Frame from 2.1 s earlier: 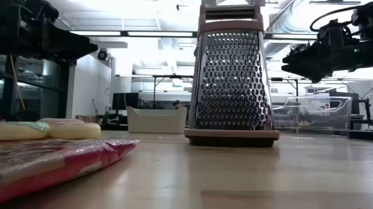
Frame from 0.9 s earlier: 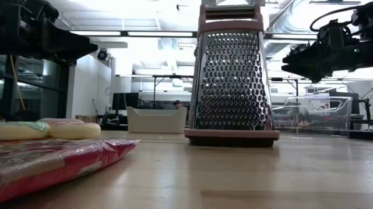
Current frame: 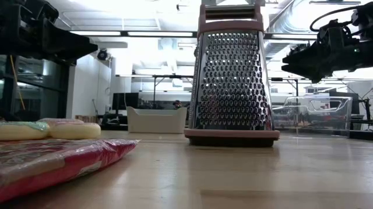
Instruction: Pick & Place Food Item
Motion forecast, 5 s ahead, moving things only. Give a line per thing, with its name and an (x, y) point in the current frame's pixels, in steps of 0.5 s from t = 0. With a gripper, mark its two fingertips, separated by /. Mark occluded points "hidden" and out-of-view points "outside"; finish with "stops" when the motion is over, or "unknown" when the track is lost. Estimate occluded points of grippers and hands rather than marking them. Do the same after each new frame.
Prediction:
robot's right gripper: (283, 61)/(282, 68) (283, 61)/(282, 68) (283, 61)/(282, 68) (283, 61)/(282, 68) (283, 61)/(282, 68) (283, 61)/(282, 68) (283, 61)/(282, 68) (283, 61)/(282, 68) (287, 36)/(283, 45) outside outside

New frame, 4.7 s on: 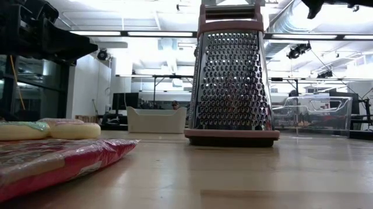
robot's right gripper: outside outside outside outside outside outside/(306, 14) outside/(321, 12) outside/(328, 12) outside/(355, 10) outside outside

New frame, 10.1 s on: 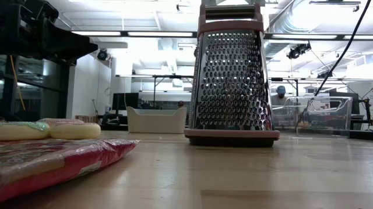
red sauce bottle: hidden hidden hidden hidden hidden hidden (332, 28) (316, 39) (288, 59) (283, 70) (296, 82)
robot's right gripper: outside outside outside outside outside outside outside (305, 27)/(308, 31) (283, 48)/(287, 50) (284, 54)/(288, 55) (298, 68)/(303, 69)

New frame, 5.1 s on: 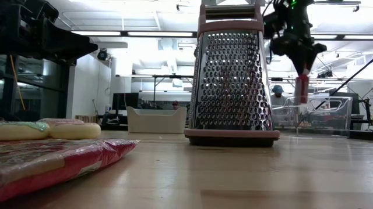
red sauce bottle: (302, 88) (302, 106) (305, 115) (304, 116) (306, 116) (307, 116) stops
robot's right gripper: (302, 73)/(307, 74) (303, 92)/(307, 92) (303, 100)/(307, 100) (303, 100)/(308, 100) (306, 99)/(311, 100) (306, 100)/(311, 100) (306, 100)/(310, 100) (306, 104)/(310, 104) (306, 104)/(310, 104) (305, 104)/(312, 104) (304, 102)/(311, 102)

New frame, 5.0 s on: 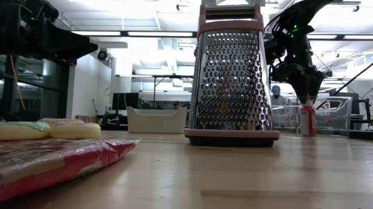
robot's right gripper: (304, 102)/(311, 102) (292, 85)/(300, 87) (295, 83)/(301, 85) (299, 64)/(302, 69) (333, 42)/(329, 53) outside/(371, 44) outside outside outside outside outside

